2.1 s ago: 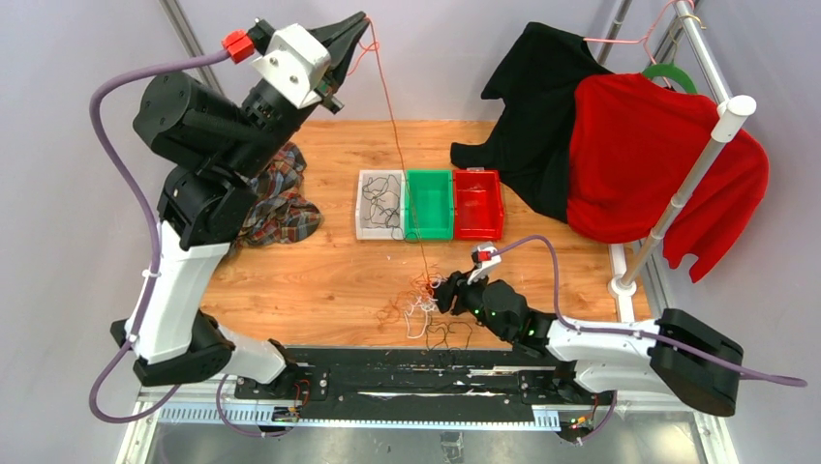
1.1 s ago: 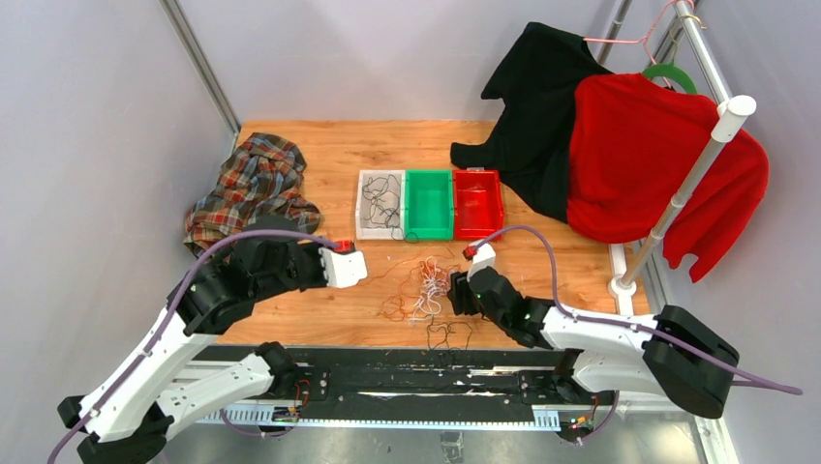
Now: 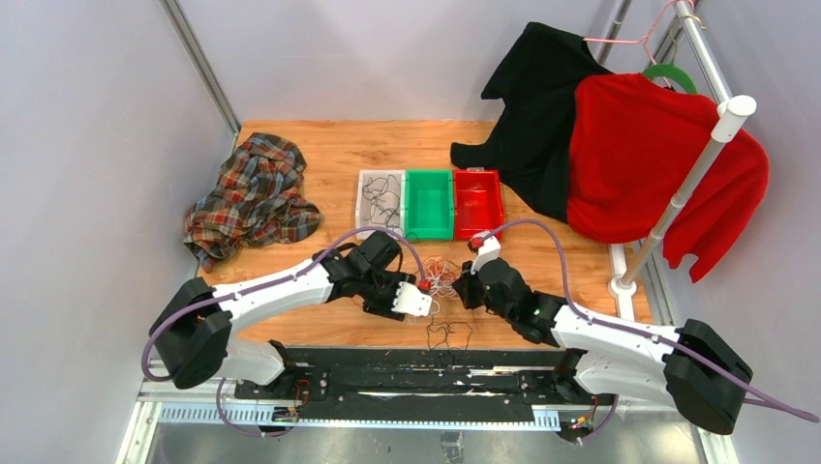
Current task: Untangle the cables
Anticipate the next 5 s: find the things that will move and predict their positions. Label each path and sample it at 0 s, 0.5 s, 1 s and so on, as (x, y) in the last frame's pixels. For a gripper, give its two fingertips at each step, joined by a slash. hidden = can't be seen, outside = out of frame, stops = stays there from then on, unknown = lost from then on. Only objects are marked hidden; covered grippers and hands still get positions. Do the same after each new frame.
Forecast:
orange cable: (435, 276) (429, 269) (423, 262) (303, 182) (200, 113) (188, 163) (85, 181) (313, 91) (379, 127) (430, 152) (441, 161)
white cable: (440, 287) (444, 291) (449, 295) (454, 295) (460, 296) stops
orange cable: (426, 290) (436, 284) (446, 278) (438, 278) (429, 279) (426, 285) stops
long white cable: (434, 296) (435, 299) (436, 302) (440, 302) (444, 302) (451, 302) stops
orange cable: (443, 273) (449, 276) (455, 279) (459, 281) (463, 282) (469, 283) (472, 282) stops
robot's left gripper: (398, 292)/(393, 311) (392, 304)/(392, 304) (361, 210)/(361, 210) (257, 78)/(257, 78) outside outside outside (303, 52)/(303, 52) (440, 64)/(440, 64) (426, 48)/(426, 48) (436, 51)/(436, 51)
robot's right gripper: (454, 283)/(455, 283) (461, 285)/(461, 285) (474, 292)/(474, 292) (481, 300)/(482, 300) (491, 303)/(492, 303) (501, 304)/(502, 304) (501, 299)/(502, 299) (483, 293)/(483, 293) (486, 297)/(487, 297) stops

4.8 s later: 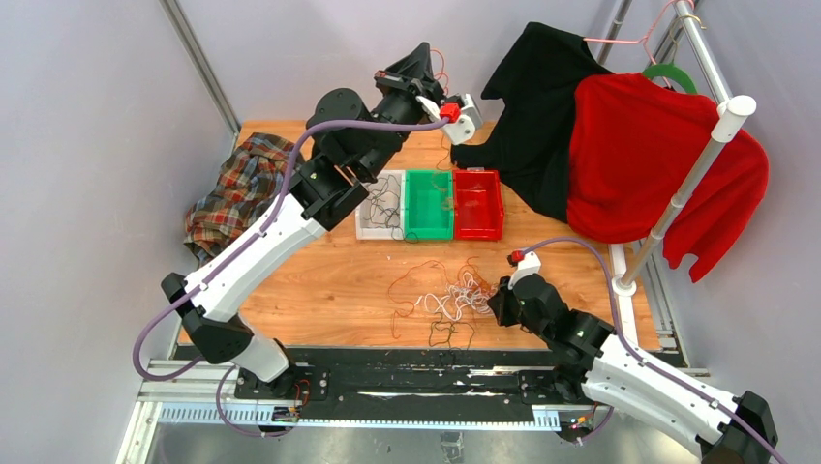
orange cable: (443, 154) (439, 179) (434, 193) (431, 205) (430, 210) (430, 210) (427, 207) stops
robot's left gripper: (430, 47)/(430, 47) (447, 64)/(447, 64) (434, 117)/(434, 117) (440, 160)/(440, 160) (426, 186)/(426, 186) (428, 182)/(431, 194) (419, 146)/(427, 175) (407, 209)/(408, 230) (401, 223)/(399, 242) (396, 218)/(396, 218) (378, 191)/(378, 191)

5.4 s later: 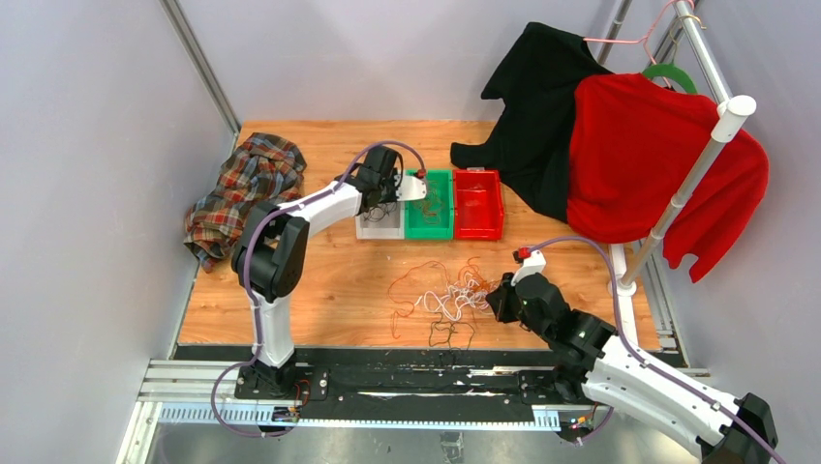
white cable: (463, 296) (463, 296) (463, 296) (460, 296) (460, 299) (447, 292) (422, 276) (407, 268) (403, 262) (390, 233) (358, 198)
orange cable: (423, 287) (423, 287) (423, 287) (423, 287) (423, 287) (417, 287) (404, 287) (396, 287) (396, 287) (393, 285) (369, 289)
long white cable: (452, 300) (452, 300) (452, 300) (452, 300) (452, 300) (441, 295) (420, 286) (408, 282) (407, 283) (403, 281) (376, 289)
orange cable: (476, 282) (476, 282) (476, 282) (476, 282) (476, 282) (467, 287) (448, 298) (436, 305) stops
robot's left gripper: (373, 186)/(373, 186) (371, 189)/(371, 189) (380, 166)/(390, 199) (418, 227)/(416, 263) (438, 287)/(426, 314) (432, 292)/(432, 292) (419, 225)/(419, 225) (412, 230)/(412, 230) (408, 229)/(408, 229) (386, 189)/(386, 189) (346, 107)/(346, 107)
robot's right gripper: (488, 296)/(489, 296) (488, 296)/(489, 296) (488, 295)/(488, 295) (484, 294)/(485, 294) (486, 295)/(487, 295) (489, 294)/(490, 294) (476, 268)/(501, 262) (426, 264)/(449, 247) (405, 236)/(426, 224) (399, 236)/(412, 230) (423, 276)/(436, 271)

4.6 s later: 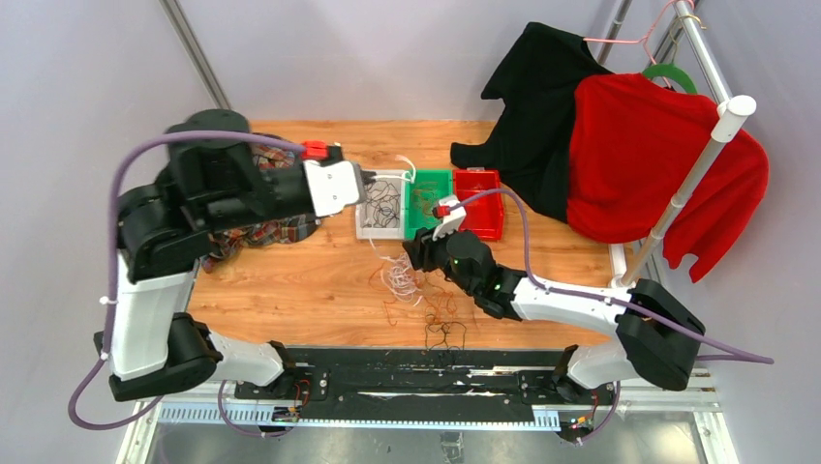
white cable: (387, 228) (352, 193) (358, 183) (356, 166) (293, 132) (337, 151) (440, 202) (460, 203) (470, 204) (472, 211) (475, 214)
orange cable: (393, 285) (365, 290) (363, 290) (363, 293) (368, 296) stops
long white cable: (403, 281) (371, 291) (373, 288) (372, 289) (369, 296) stops
robot's left gripper: (377, 177)/(377, 177) (347, 101)/(347, 101) (352, 84)/(352, 84) (342, 64)/(342, 64) outside (320, 42)/(320, 42) (466, 114)/(466, 114) (497, 111)/(497, 111) (504, 134)/(504, 134) (489, 169)/(489, 169) (494, 197)/(494, 197)
robot's right gripper: (403, 243)/(416, 238) (422, 275)/(440, 268) (375, 244)/(397, 225) (357, 254)/(365, 246) (401, 290)/(408, 285) (401, 250)/(424, 234) (464, 219)/(492, 213) (514, 220)/(536, 221) (526, 226)/(543, 228) (532, 229)/(548, 233) (533, 235)/(549, 239)

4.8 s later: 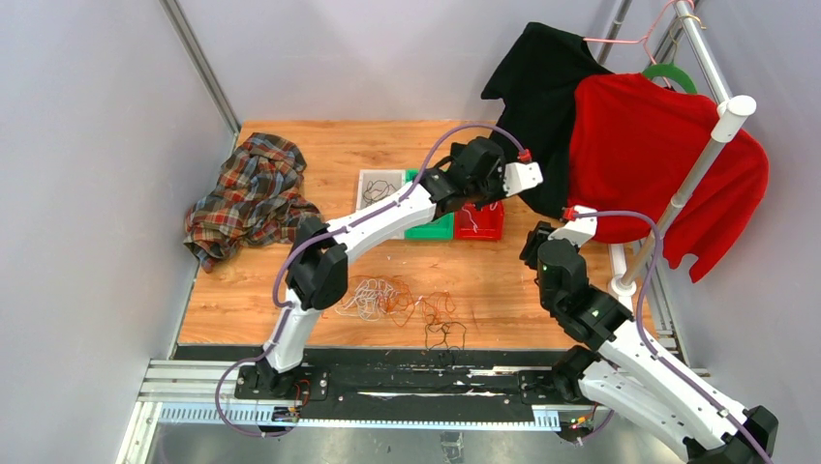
robot's left gripper: (496, 190)/(496, 190) (480, 202)/(480, 203) (477, 181)/(480, 192) (475, 151)/(488, 185) (409, 188)/(419, 222) (355, 224)/(366, 257) (356, 231)/(364, 265) (356, 230)/(362, 264) (356, 230)/(363, 264) (357, 230)/(364, 264) (353, 258)/(357, 288)
robot's right gripper: (532, 232)/(548, 236) (533, 239)/(549, 243) (532, 240)/(547, 244) (532, 240)/(548, 245) (506, 227)/(526, 230) (507, 221)/(520, 223) (506, 223)/(513, 225) (510, 206)/(511, 206) (475, 212)/(476, 212) (468, 205)/(490, 204) (472, 204)/(499, 203)

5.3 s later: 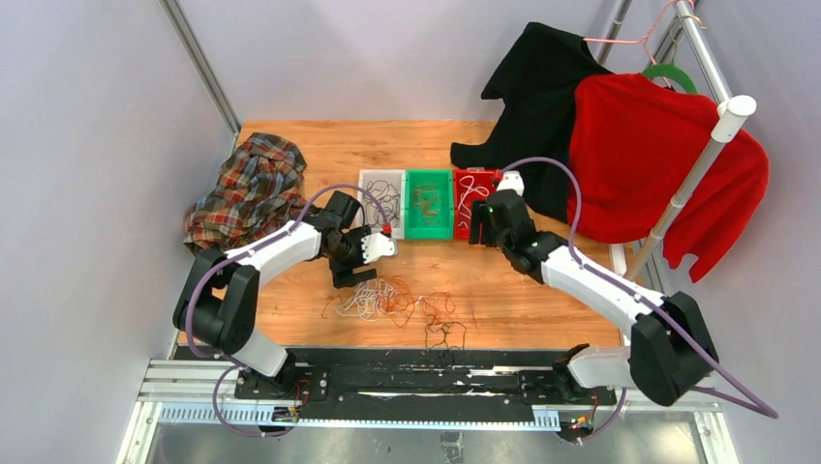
orange cable: (369, 297) (365, 284) (360, 266) (358, 260) (357, 255) (359, 201) (345, 114) (284, 82) (345, 107) (415, 140) (430, 156)
long white cable: (368, 299) (369, 290) (369, 277) (369, 275) (368, 275) (372, 290) stops
orange cable: (427, 306) (426, 305) (424, 303) (423, 302) (423, 301) (423, 293) (415, 280) stops
robot's left gripper: (351, 257)/(354, 285) (351, 276)/(351, 277) (364, 222)/(364, 222) (370, 218)/(370, 218) (365, 218)/(365, 218) (346, 156)/(346, 156) (304, 53)/(304, 53) outside (318, 12)/(318, 12) (405, 80)/(405, 80) (413, 87)/(413, 87)
robot's right gripper: (472, 227)/(497, 226) (471, 238)/(491, 237) (430, 231)/(452, 222) (373, 246)/(392, 226) (371, 234)/(387, 222) (397, 268)/(412, 259) (409, 280)/(425, 271) (418, 289)/(432, 282) (437, 288)/(441, 286) (461, 279)/(473, 276) (474, 279)/(488, 277)

